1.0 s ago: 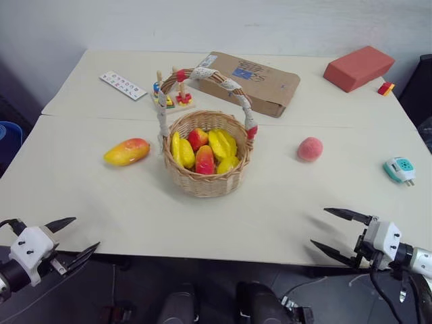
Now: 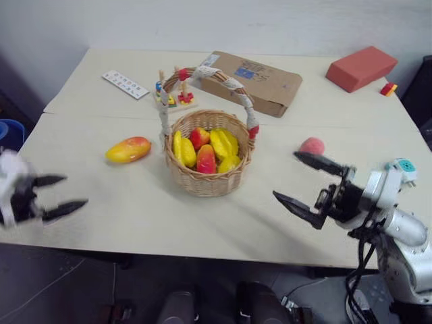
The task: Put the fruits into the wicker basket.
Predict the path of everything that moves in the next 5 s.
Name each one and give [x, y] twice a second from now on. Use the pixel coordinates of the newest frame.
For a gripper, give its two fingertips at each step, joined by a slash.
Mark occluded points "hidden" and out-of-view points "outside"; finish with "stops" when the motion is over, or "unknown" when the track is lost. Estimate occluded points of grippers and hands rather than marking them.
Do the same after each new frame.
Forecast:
yellow-red mango: [128, 151] [146, 151] [169, 151] [192, 151] [205, 149] [211, 152] [214, 153] stops
pink peach: [311, 148] [311, 148] [311, 148] [311, 148] [311, 148] [311, 148] [303, 147] [263, 141] [223, 135] [193, 142] [189, 157]
left gripper: [67, 178]/[88, 200] [100, 147]/[118, 173] [141, 149]/[153, 175] [181, 150]/[188, 178] [171, 138]/[180, 169] [149, 128]/[158, 163] [139, 127]/[148, 165] [129, 133]/[141, 168] [120, 139]/[133, 172] [116, 142]/[131, 173] [120, 141]/[135, 172]
right gripper: [294, 153]/[273, 192] [297, 130]/[277, 173] [305, 134]/[284, 171] [312, 137]/[291, 170] [324, 135]/[301, 161] [341, 129]/[314, 145] [322, 125]/[297, 135] [272, 119]/[253, 133] [221, 114]/[209, 132] [196, 120]/[183, 147] [215, 136]/[211, 172]

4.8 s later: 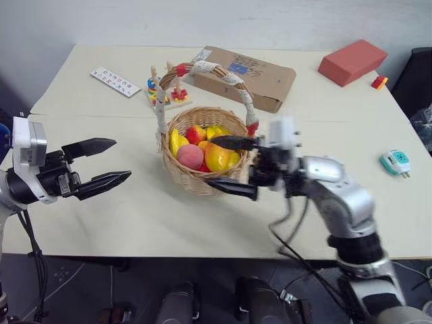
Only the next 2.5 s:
yellow-red mango: [214, 153] [214, 153] [234, 158] [298, 152] [331, 146] [329, 146]
pink peach: [189, 157] [189, 157] [207, 158] [273, 141] [308, 129] [308, 128]
wicker basket: [207, 146] [207, 146] [228, 147] [297, 140] [333, 134] [331, 135]
left gripper: [116, 142]/[132, 173] [126, 139]/[139, 171] [133, 139]/[145, 171] [146, 137]/[157, 168] [151, 156]/[161, 186] [146, 190]/[159, 218]
right gripper: [210, 140]/[205, 181] [221, 132]/[220, 160] [249, 134]/[248, 148] [320, 134]/[316, 139] [339, 154]/[332, 167] [308, 193]/[301, 221]

